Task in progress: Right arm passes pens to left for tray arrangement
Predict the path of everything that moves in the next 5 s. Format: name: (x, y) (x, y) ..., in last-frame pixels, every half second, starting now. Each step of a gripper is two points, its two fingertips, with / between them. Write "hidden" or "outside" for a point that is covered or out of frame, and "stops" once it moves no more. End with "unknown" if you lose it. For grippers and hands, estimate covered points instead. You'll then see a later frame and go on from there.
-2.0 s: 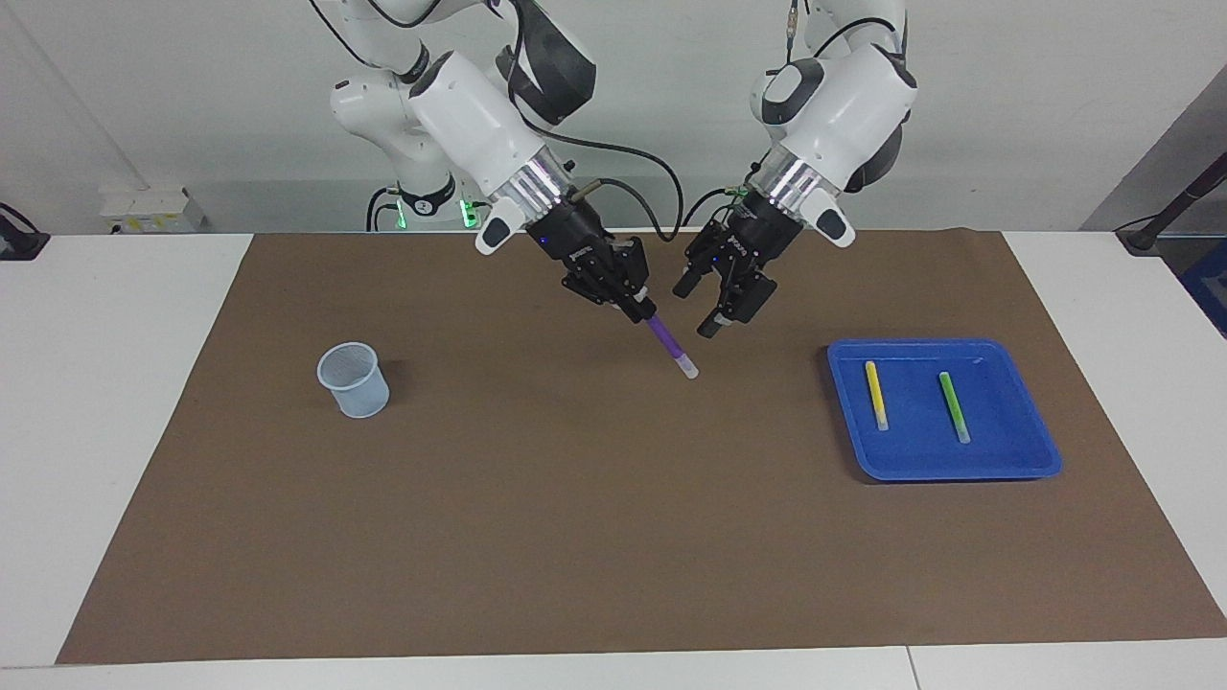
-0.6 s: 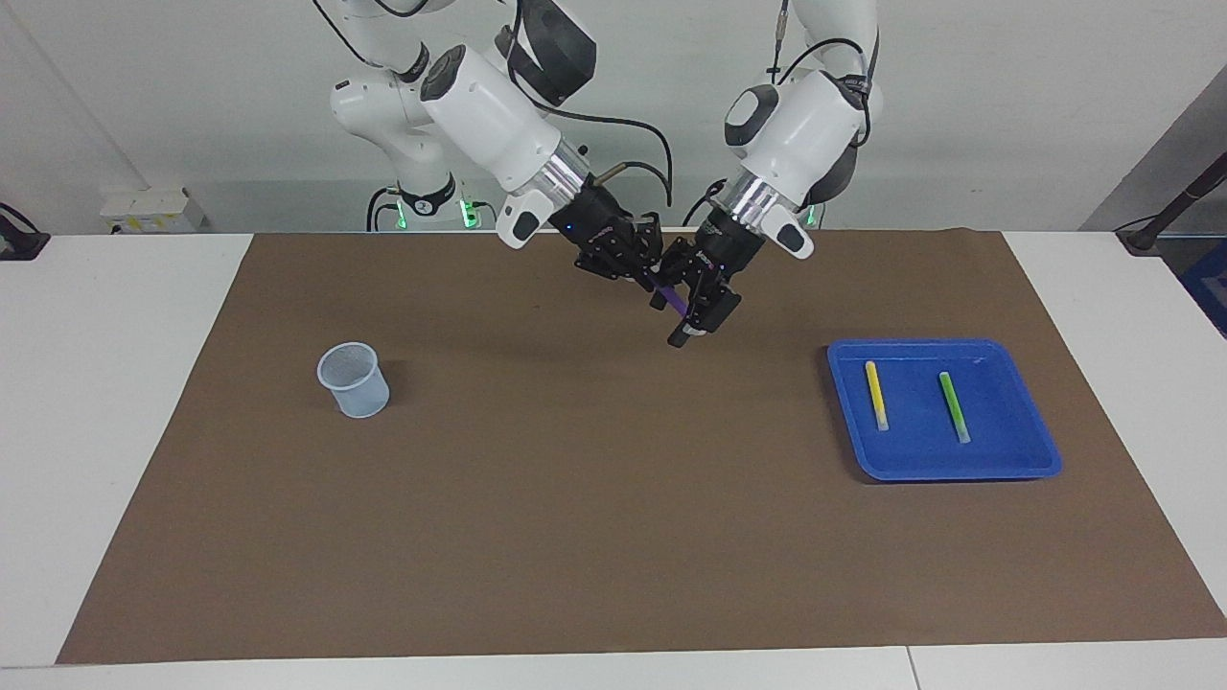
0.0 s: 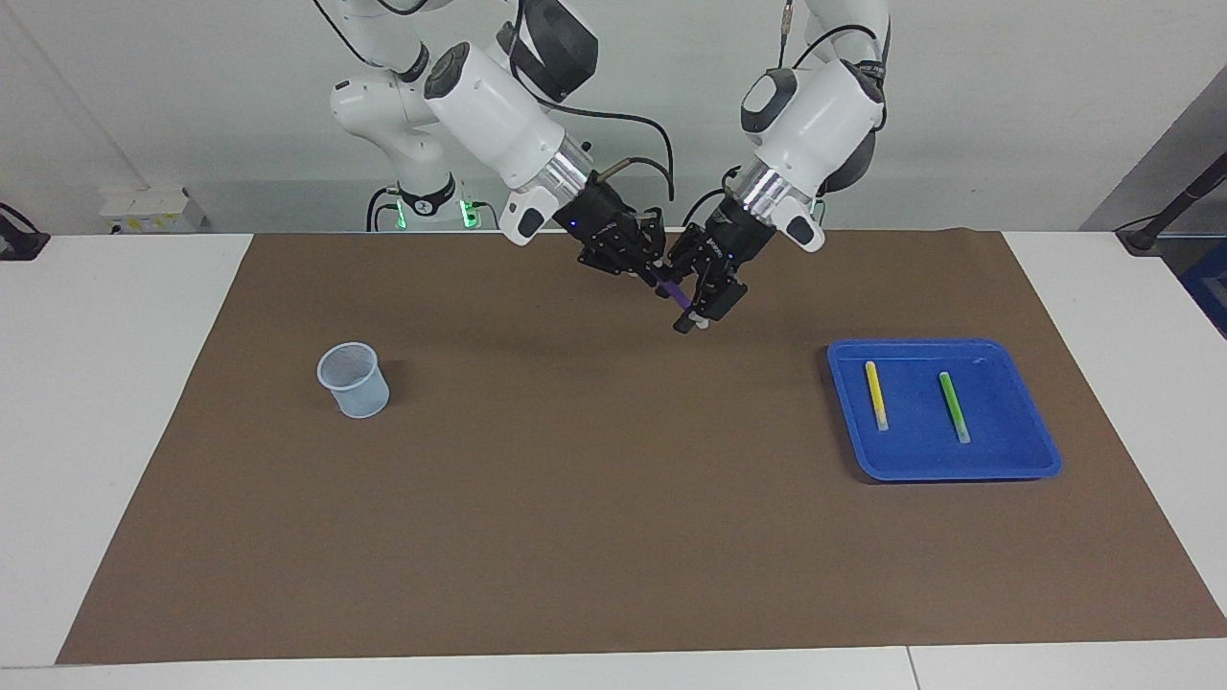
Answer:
purple pen: (679, 299) (681, 301) (679, 303) (682, 304) (696, 305) (720, 305) (791, 305) (904, 306) (976, 329) (990, 356) (990, 384)
robot's left gripper: (683, 329)/(664, 297) (686, 325)/(671, 297) (675, 313)/(670, 304) (679, 314)/(675, 305) (692, 318)/(688, 310) (729, 316)/(727, 308) (804, 299)/(808, 295) (911, 292)/(920, 290) (971, 317)/(983, 317) (982, 353)/(993, 353) (983, 380)/(993, 380)
robot's right gripper: (657, 281)/(667, 277) (655, 283)/(665, 279) (654, 285)/(664, 281) (651, 284)/(667, 277) (606, 286)/(658, 266) (511, 298)/(568, 279) (427, 301)/(488, 285) (377, 271)/(443, 256) (374, 291)/(440, 275) (368, 297)/(432, 282) (366, 299)/(431, 284)

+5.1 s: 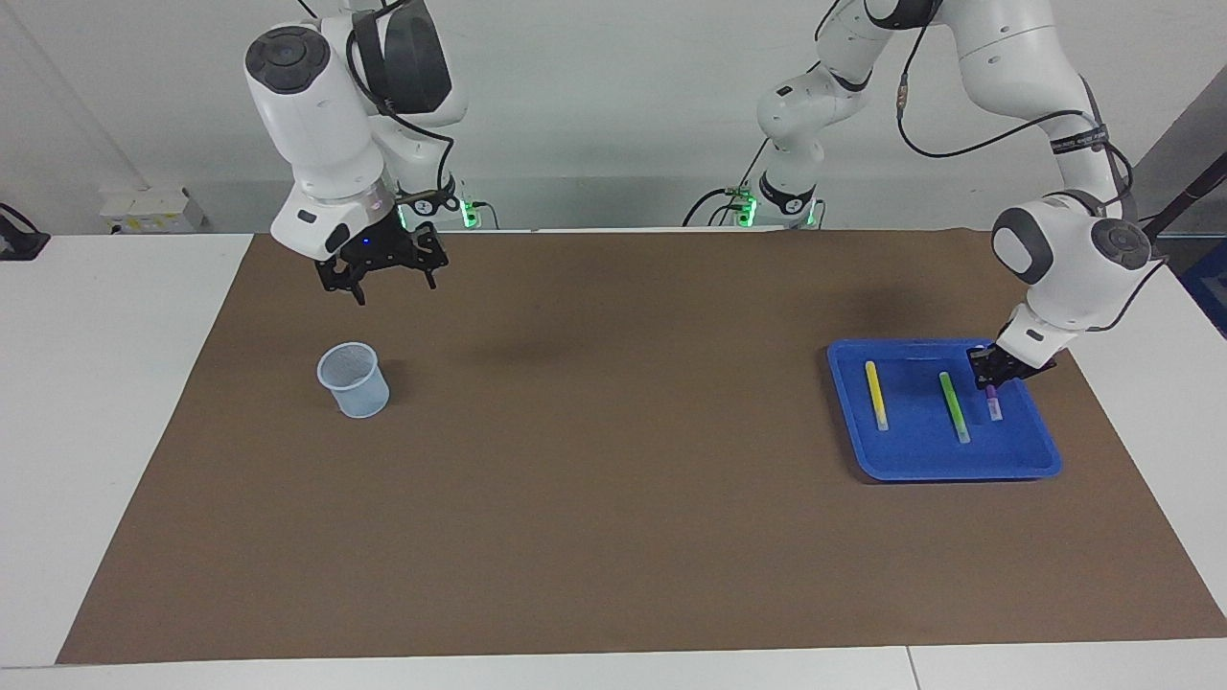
robot's left gripper: (982, 385)/(993, 385) (978, 397)/(989, 397) (963, 395)/(1013, 394) (974, 392)/(1027, 392) (987, 376)/(1045, 373) (1007, 339)/(1068, 332) (970, 304)/(1032, 292) (924, 277)/(987, 264) (920, 267)/(983, 254) stops
robot's right gripper: (364, 299)/(429, 284) (343, 295)/(410, 282) (318, 274)/(387, 264) (294, 269)/(364, 264) stops

